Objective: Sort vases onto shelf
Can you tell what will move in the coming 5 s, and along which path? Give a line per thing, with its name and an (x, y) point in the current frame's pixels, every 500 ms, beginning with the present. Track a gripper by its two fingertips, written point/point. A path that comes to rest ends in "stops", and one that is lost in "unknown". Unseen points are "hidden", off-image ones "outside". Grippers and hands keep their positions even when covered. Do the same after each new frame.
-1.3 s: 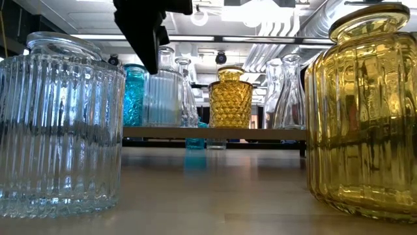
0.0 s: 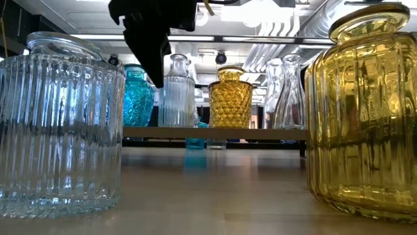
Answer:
teal diamond-pattern vase: hidden hidden hidden hidden hidden hidden hidden hidden (231, 16) (228, 42) (223, 87)
robot's left gripper: (161, 87)/(161, 87) (163, 39)/(163, 39) outside outside outside outside outside outside outside stops
robot's right gripper: outside outside outside outside outside outside outside outside outside (239, 51)/(236, 60) (226, 79)/(225, 86)

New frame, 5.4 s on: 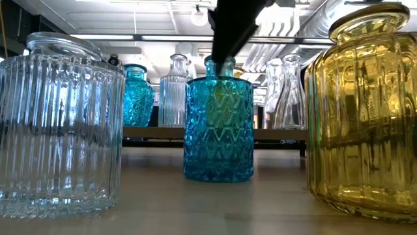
teal diamond-pattern vase: (219, 123) (219, 123) (219, 123) (219, 123) (219, 123) (219, 123) (219, 123) (219, 123) (219, 123) (211, 96) (167, 52)
robot's left gripper: outside outside outside outside outside outside (226, 34)/(223, 9) (225, 75)/(223, 61) (224, 77)/(221, 69) (222, 60)/(218, 50) (177, 13)/(171, 1)
robot's right gripper: (213, 66)/(213, 77) outside outside outside outside outside outside stops

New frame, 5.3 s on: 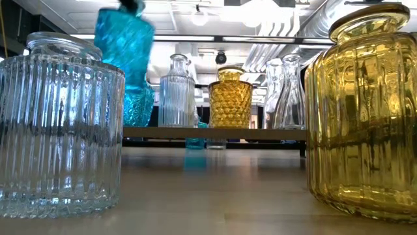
teal diamond-pattern vase: (123, 45) (119, 77) (118, 92) (119, 93) (118, 93) (117, 94) (115, 95) (110, 96) stops
robot's left gripper: (140, 17)/(135, 10) (125, 57)/(123, 56) (128, 69)/(128, 69) (130, 66)/(128, 65) (137, 39)/(133, 34) (131, 79)/(129, 79) (136, 89)/(136, 89) (123, 89)/(123, 89) (120, 89)/(120, 89) (120, 67)/(120, 67) (112, 82)/(112, 82)

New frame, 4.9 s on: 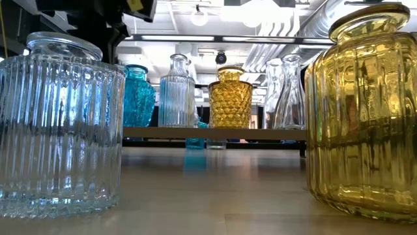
teal medallion vase: (196, 133) (196, 133) (196, 133) (196, 133) (196, 133) (196, 133) (195, 133) (197, 133) (196, 132) hidden (178, 74)
robot's left gripper: (110, 82)/(110, 82) (116, 82)/(116, 82) (138, 33)/(138, 33) (179, 22)/(179, 22) (188, 82)/(188, 82) (194, 112)/(195, 112) (196, 113)/(196, 115) (195, 120)/(195, 122) (194, 121)/(194, 122) (188, 116)/(188, 117) (182, 79)/(182, 79)
robot's right gripper: outside outside outside outside (264, 1)/(264, 1) (263, 10)/(263, 10) stops

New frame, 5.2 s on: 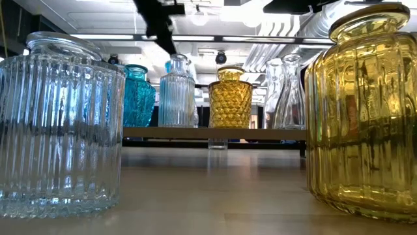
teal medallion vase: (178, 74) (159, 27) (137, 5) (129, 28) (117, 72) (108, 91) stops
robot's left gripper: (176, 57)/(176, 58) (155, 12)/(155, 12) outside (133, 2)/(133, 2) (123, 44)/(122, 44) (111, 61)/(110, 61) (113, 60)/(107, 61) (119, 37)/(113, 36) (125, 33)/(125, 33) (121, 69)/(121, 69) (118, 71)/(118, 71)
robot's right gripper: (263, 10)/(263, 10) (262, 7)/(262, 7) (262, 7)/(262, 7) (262, 4)/(262, 4) outside outside stops

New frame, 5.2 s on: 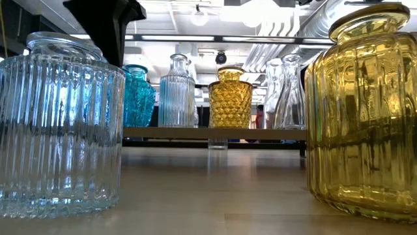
wide clear ribbed jar vase: (57, 128) (57, 128) (57, 128) (57, 128) (57, 128) (59, 128) (62, 127) (82, 114) (135, 83) (143, 82) (153, 85)
robot's left gripper: (119, 68)/(119, 68) outside outside outside outside outside outside outside outside outside outside
robot's right gripper: outside outside outside outside outside/(91, 15) outside/(85, 70) (10, 83)/(76, 98) (34, 16)/(72, 35) (108, 52)/(119, 54) (118, 54)/(126, 55) (133, 36)/(139, 41)

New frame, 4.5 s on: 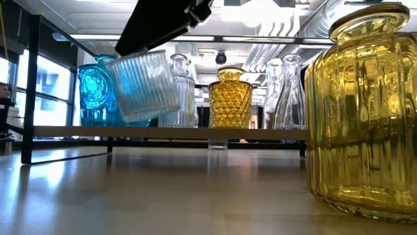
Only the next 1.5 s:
wide clear ribbed jar vase: (143, 82) (153, 85) (164, 89) (170, 91)
robot's right gripper: (118, 54)/(126, 55) (133, 36)/(139, 41) (155, 62)/(159, 67) (159, 71)/(165, 76)

